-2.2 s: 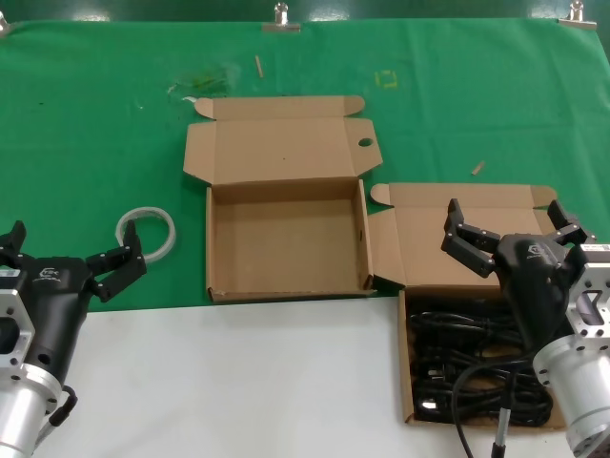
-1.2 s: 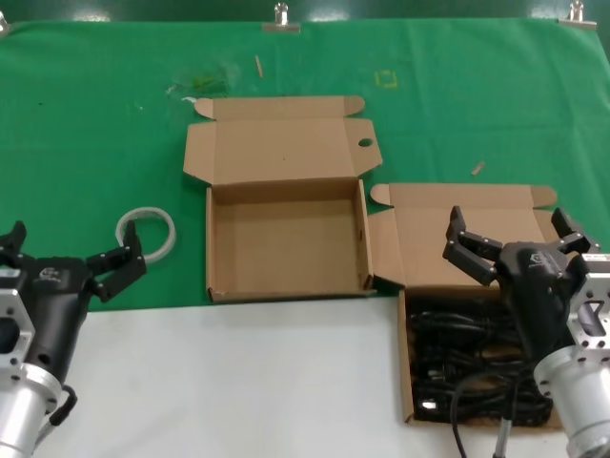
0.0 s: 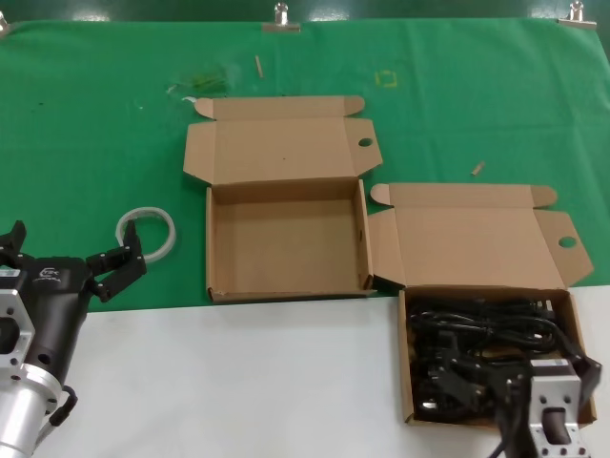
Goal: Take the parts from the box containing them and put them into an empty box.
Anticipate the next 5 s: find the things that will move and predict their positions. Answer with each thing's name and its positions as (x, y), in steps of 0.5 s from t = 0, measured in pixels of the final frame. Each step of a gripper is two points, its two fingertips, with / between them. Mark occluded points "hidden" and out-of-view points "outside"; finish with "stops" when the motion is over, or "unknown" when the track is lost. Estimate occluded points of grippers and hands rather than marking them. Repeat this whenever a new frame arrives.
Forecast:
bundled black power cord: (486, 327) (486, 327) (486, 327) (486, 327) (486, 327) (485, 325) (485, 323) (488, 323) (503, 314) (512, 295) (477, 263)
robot's right gripper: (455, 339)/(558, 337) (479, 379)/(583, 372) (509, 382)/outside (518, 354)/outside (477, 333)/(560, 293) (469, 346)/(549, 306) (469, 346)/(545, 311) (476, 339)/(536, 312) (499, 329)/(527, 317) (511, 319)/(524, 313) (517, 288)/(529, 283)

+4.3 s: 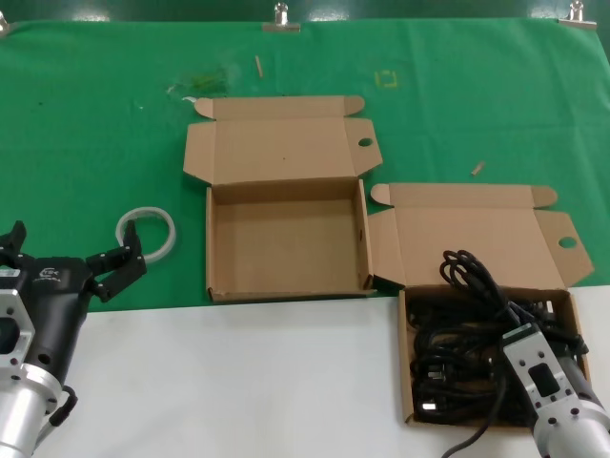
bundled black power cord: (508, 302) (518, 283) (417, 232) (316, 181) (243, 166) (233, 196) (294, 198) (294, 217) stops
robot's right gripper: (508, 325)/(522, 319) (518, 305)/(529, 300) (486, 243)/(498, 238) (383, 188)/(393, 182) (210, 188)/(217, 179) (252, 215)/(259, 207) (303, 212)/(310, 205) (306, 216)/(323, 202) (350, 229)/(388, 205) (390, 240)/(462, 209) (410, 223)/(502, 197)

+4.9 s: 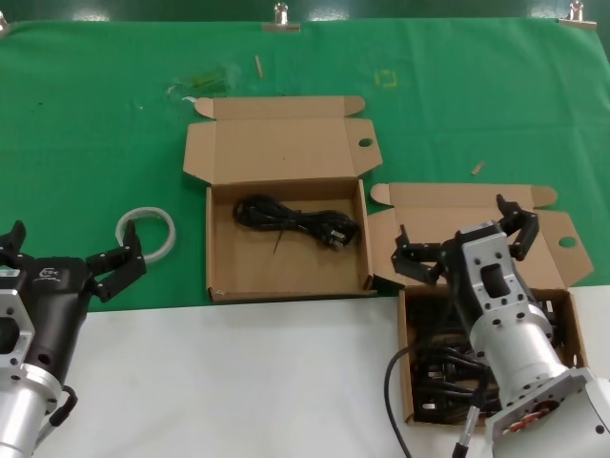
robot's right gripper: (405, 227)/(495, 199) (427, 209)/(525, 191) (444, 198)/(545, 188) (456, 197)/(556, 192) (462, 202)/(560, 201) stops

